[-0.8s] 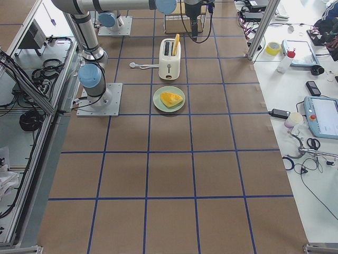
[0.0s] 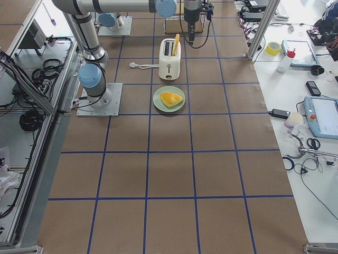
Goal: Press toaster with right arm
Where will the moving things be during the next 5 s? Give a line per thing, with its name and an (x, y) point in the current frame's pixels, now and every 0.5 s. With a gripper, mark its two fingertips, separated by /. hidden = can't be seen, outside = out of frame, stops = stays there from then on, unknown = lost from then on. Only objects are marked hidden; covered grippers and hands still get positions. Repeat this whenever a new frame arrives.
black gripper: (191, 44)/(192, 44) (181, 54)/(182, 55) (174, 62)/(175, 62) (172, 65)/(173, 65) (171, 67)/(172, 67) (171, 67)/(172, 68) (170, 69)/(171, 69) (170, 70)/(171, 70) (170, 71)/(171, 72) stops

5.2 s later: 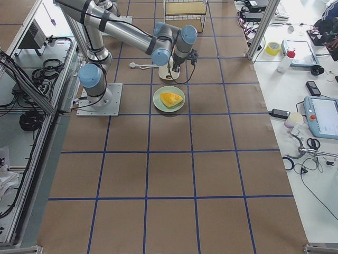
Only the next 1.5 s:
black gripper: (173, 71)/(174, 71) (179, 60)/(180, 61) (184, 50)/(185, 50) (190, 39)/(191, 39)

